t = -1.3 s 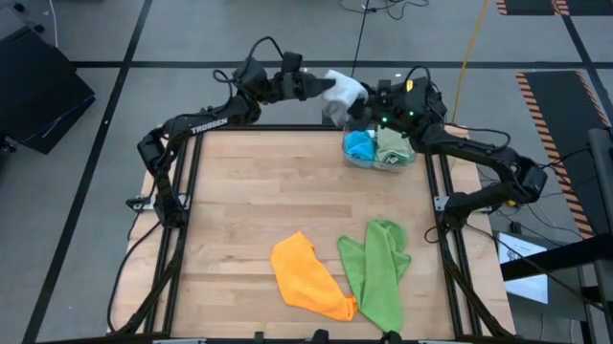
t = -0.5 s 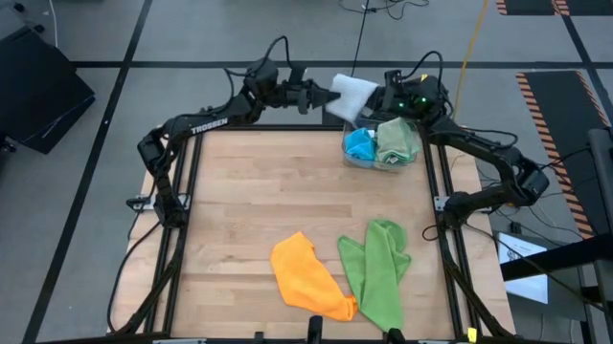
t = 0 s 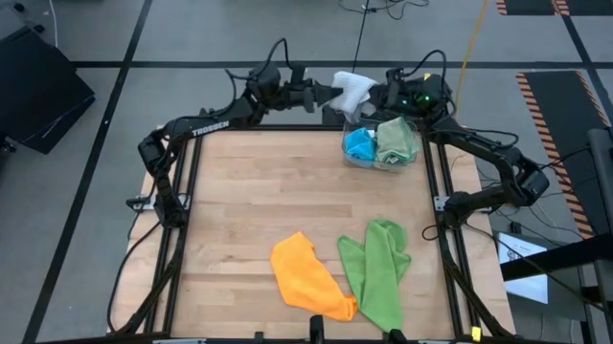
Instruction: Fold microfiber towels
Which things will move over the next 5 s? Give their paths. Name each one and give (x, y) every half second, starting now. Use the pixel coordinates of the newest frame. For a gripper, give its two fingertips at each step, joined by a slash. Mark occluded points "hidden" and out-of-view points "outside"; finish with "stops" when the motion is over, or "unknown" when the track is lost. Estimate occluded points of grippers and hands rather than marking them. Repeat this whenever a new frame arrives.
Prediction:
white microfiber towel: (352, 95) (352, 93) (352, 91) (352, 89) (352, 91) (351, 89) (348, 86) (339, 82) (336, 83) stops
robot's left gripper: (341, 91)/(341, 91) (338, 80)/(338, 80) (345, 87)/(345, 87) (341, 83)/(342, 83) (344, 88)/(345, 88) (340, 84)/(341, 85) (338, 78)/(339, 79) (328, 77)/(329, 78) (325, 76)/(326, 77) (323, 74)/(324, 75) (338, 84)/(338, 85)
robot's right gripper: (353, 89)/(349, 92) (356, 85)/(350, 92) (357, 81)/(351, 87) (357, 82)/(350, 90) (352, 84)/(346, 92) (353, 82)/(346, 91) (352, 80)/(347, 89) (353, 80)/(348, 86) (346, 97)/(346, 95) (358, 97)/(367, 84) (351, 80)/(353, 72)

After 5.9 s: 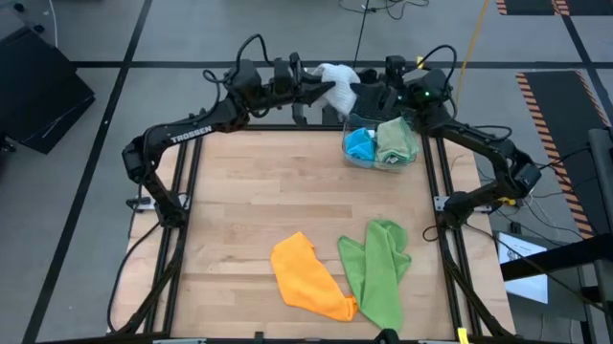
white microfiber towel: (337, 88) (337, 89) (337, 90) (333, 103) (331, 115) (332, 115) (332, 113) (333, 107) (334, 98) stops
robot's left gripper: (335, 82)/(335, 84) (335, 85)/(335, 86) (323, 88)/(324, 92) (296, 73)/(301, 81) (321, 82)/(327, 97) (325, 104)/(331, 114) (332, 109)/(334, 116) (330, 106)/(330, 108) (331, 94)/(331, 95) (330, 93)/(329, 94) (328, 99)/(327, 102)
robot's right gripper: (351, 82)/(343, 74) (344, 87)/(341, 83) (344, 84)/(343, 83) (340, 92)/(339, 92) (339, 109)/(338, 107) (339, 104)/(339, 103) (339, 103)/(339, 102) (343, 101)/(341, 98) (347, 100)/(350, 94) (347, 108)/(347, 97) (364, 103)/(370, 79)

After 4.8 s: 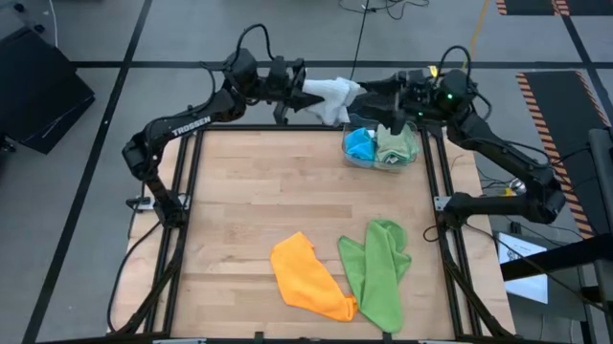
white microfiber towel: (333, 99) (337, 101) (343, 105) (344, 103) (343, 99) (350, 97) (357, 113) (358, 124) (359, 136) stops
robot's left gripper: (325, 95)/(324, 97) (333, 97)/(332, 100) (342, 107)/(342, 111) (342, 102)/(343, 106) (340, 95)/(341, 100) (323, 100)/(326, 111) (306, 95)/(311, 100) (302, 104)/(306, 107) stops
robot's right gripper: (363, 105)/(365, 86) (362, 109)/(367, 81) (342, 115)/(348, 89) (342, 109)/(346, 97) (345, 102)/(346, 100) (354, 95)/(355, 92) (361, 110)/(362, 109) (359, 120)/(360, 122) (360, 133)/(362, 134) (359, 139)/(365, 140) (369, 135)/(379, 134)

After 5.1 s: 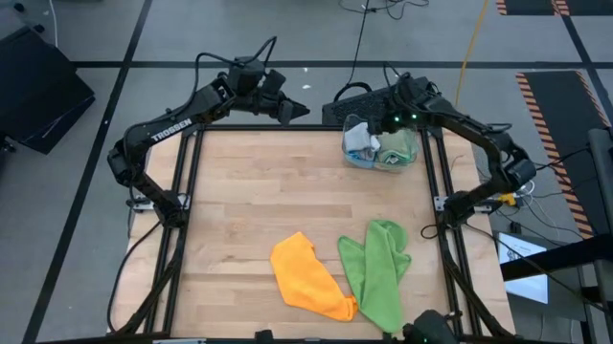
robot's left gripper: (305, 109)/(308, 112) (305, 111)/(309, 114) (306, 114)/(310, 117) (303, 126)/(307, 130) (297, 185)/(299, 199) (288, 229)/(290, 241) (286, 250)/(286, 256) (284, 257)/(284, 257) (285, 246)/(286, 252) (283, 237)/(286, 248) (290, 237)/(290, 237)
robot's right gripper: (367, 131)/(374, 130) (364, 141)/(364, 141) (365, 146)/(365, 146) (372, 140)/(372, 140) (369, 164)/(369, 164) (368, 203)/(368, 203) (369, 195)/(369, 195) stops

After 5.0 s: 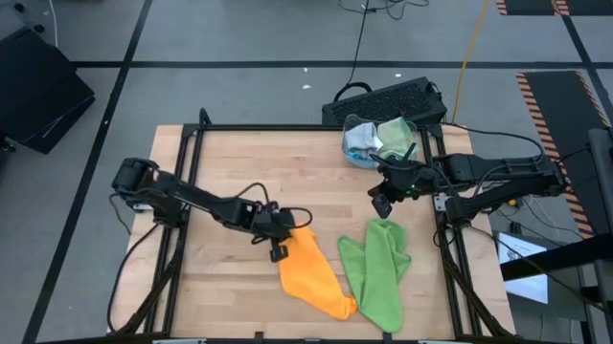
orange microfiber towel: (311, 275) (306, 233) (314, 224) (315, 222) (317, 217) (319, 211) (325, 213) (337, 222) (347, 216) (317, 179) (316, 178)
robot's left gripper: (290, 237)/(290, 237) (300, 209)/(300, 209) (308, 200)/(308, 200) (310, 202)/(310, 202) (314, 205)/(314, 205) (316, 183)/(316, 183) (305, 196)/(305, 196) (279, 209)/(280, 209) (293, 217)/(295, 222) (311, 194)/(315, 206) (300, 180)/(308, 193)
robot's right gripper: (369, 193)/(369, 193) (349, 202)/(349, 202) (327, 224)/(329, 217) (328, 207)/(332, 194) (327, 205)/(330, 193) (327, 214)/(327, 211) (334, 198)/(334, 198) (360, 212)/(360, 212) (349, 204)/(349, 204) (327, 150)/(327, 150) (323, 143)/(323, 143)

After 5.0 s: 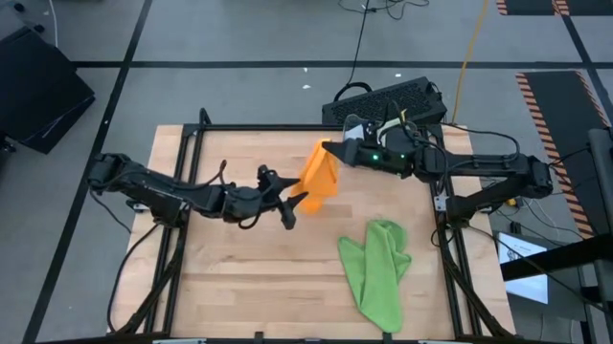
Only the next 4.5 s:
orange microfiber towel: (316, 178) (316, 164) (309, 181) (309, 197) (308, 209) (306, 210) (305, 210) (301, 208) stops
robot's left gripper: (300, 180)/(308, 193) (306, 186)/(306, 187) (292, 190)/(292, 190) (282, 207)/(283, 207) (286, 200)/(286, 200) (272, 201)/(273, 201) (269, 193)/(269, 193) stops
robot's right gripper: (323, 143)/(323, 143) (323, 141)/(323, 141) (322, 150)/(322, 150) (336, 196)/(342, 189) (325, 231)/(330, 220) (323, 232)/(328, 222) (321, 233)/(326, 224) (320, 229)/(324, 220) (321, 226)/(323, 222) (323, 231)/(324, 227)

